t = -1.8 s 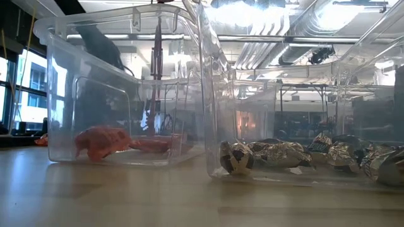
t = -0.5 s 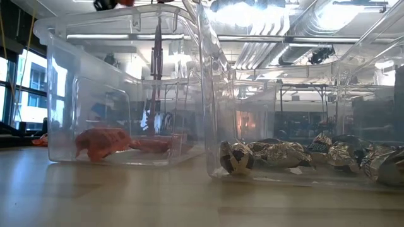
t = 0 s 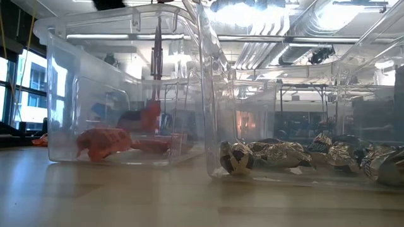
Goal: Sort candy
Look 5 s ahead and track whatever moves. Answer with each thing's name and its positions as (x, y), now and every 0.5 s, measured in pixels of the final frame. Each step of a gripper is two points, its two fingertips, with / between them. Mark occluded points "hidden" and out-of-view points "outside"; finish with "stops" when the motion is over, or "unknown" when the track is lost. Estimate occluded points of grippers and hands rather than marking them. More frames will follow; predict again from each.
red candy packet: (149, 118) (149, 134) (149, 134) (149, 134) (149, 134) (149, 134) (149, 134) (148, 136) (149, 134) stops
red candy packet: (44, 141) (44, 141) (44, 141) (45, 141) (65, 116) (93, 62) (116, 19) (160, 77) (176, 138) (177, 144) (177, 144)
robot's left gripper: (128, 16)/(122, 3) (56, 97)/(54, 100) (62, 111)/(65, 114) (56, 130)/(56, 134) (52, 134)/(52, 134) (68, 82)/(68, 82) (124, 2)/(124, 2) (159, 26)/(158, 23) (114, 35)/(110, 26) (104, 85)/(112, 83) (123, 123)/(133, 123)
robot's right gripper: (209, 1)/(213, 10) (208, 1)/(211, 10) outside/(206, 7) outside/(206, 7) (204, 1)/(208, 9) (204, 2)/(208, 10) (202, 4)/(206, 11) outside outside outside outside

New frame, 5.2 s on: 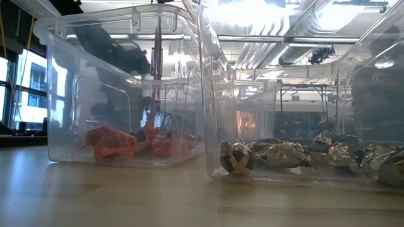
red candy packet: (150, 132) (150, 132) (150, 132) (150, 132) (150, 132) (150, 132) (146, 139) stops
red candy packet with white label: hidden hidden hidden (110, 122) (140, 72) (171, 21) (161, 118) (160, 137) stops
robot's left gripper: (126, 132)/(137, 131) (129, 134)/(138, 134) (125, 141)/(126, 141) (117, 111)/(117, 111) (110, 39)/(110, 39) outside (148, 40)/(142, 33) (104, 45)/(102, 33) (101, 38)/(99, 26) (90, 39)/(86, 27) (90, 38)/(85, 25)
robot's right gripper: outside outside outside outside outside outside outside (291, 26)/(303, 31) (286, 71)/(297, 72) (302, 104)/(316, 102) (315, 142)/(332, 140)

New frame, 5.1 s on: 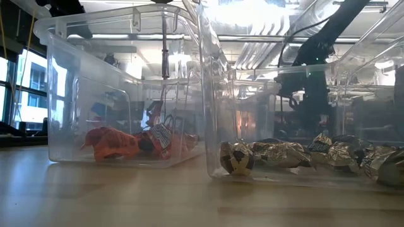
red candy packet with white label: hidden hidden hidden hidden (298, 56) (228, 62) (166, 130) stops
robot's left gripper: (90, 38)/(86, 25) (92, 36)/(89, 24) (92, 37)/(90, 24) (98, 34)/(97, 21) (102, 30)/(97, 18) (89, 31)/(82, 18) (78, 23)/(69, 9) (80, 20)/(71, 5) (85, 17)/(80, 1) (87, 20)/(85, 5) (93, 23)/(92, 10)
robot's right gripper: (312, 144)/(329, 142) (314, 134)/(330, 130) (315, 150)/(327, 146) (326, 116)/(327, 116) (287, 46)/(287, 46) outside/(192, 0) outside/(203, 1) (390, 33)/outside outside outside outside

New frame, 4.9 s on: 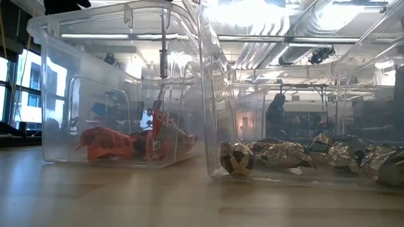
robot's left gripper: (91, 22)/(89, 8) (95, 24)/(94, 12) (95, 24)/(94, 11) (94, 24)/(94, 11) (94, 24)/(94, 11) (94, 24)/(94, 11) outside outside (102, 17)/(98, 9) (77, 82)/(81, 81) (88, 119)/(92, 121)
robot's right gripper: outside outside outside/(180, 19) outside/(332, 21) outside outside outside outside (167, 3)/(175, 15) outside/(178, 15) outside/(177, 16)

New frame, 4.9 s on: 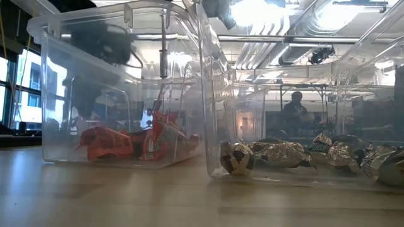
brown candy packet: hidden hidden hidden (131, 43) (185, 53) (203, 55) (210, 67) (228, 113) (236, 134) stops
robot's left gripper: (83, 114)/(87, 116) (82, 140)/(84, 142) (84, 101)/(84, 101) (144, 19)/(144, 19) (207, 49)/(207, 49) (202, 56)/(207, 53) (208, 75)/(215, 71) (199, 20)/(202, 10) outside outside outside
robot's right gripper: outside/(177, 17) outside/(177, 17) outside outside outside outside outside outside outside stops

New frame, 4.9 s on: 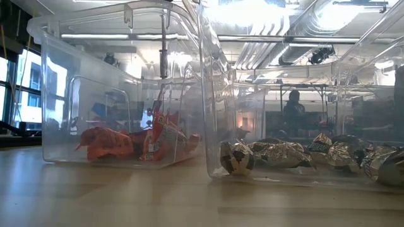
brown candy packet: hidden hidden hidden hidden hidden hidden hidden hidden hidden (238, 66) (228, 123)
robot's left gripper: outside outside (203, 4)/(203, 4) (220, 66)/(223, 66) (208, 38)/(210, 27) outside outside outside outside outside outside
robot's right gripper: outside outside outside outside outside (291, 75)/(301, 75) (277, 124)/(287, 127) (282, 148)/(289, 148) (295, 103)/(295, 103) (239, 54)/(240, 56) (232, 46)/(241, 55)

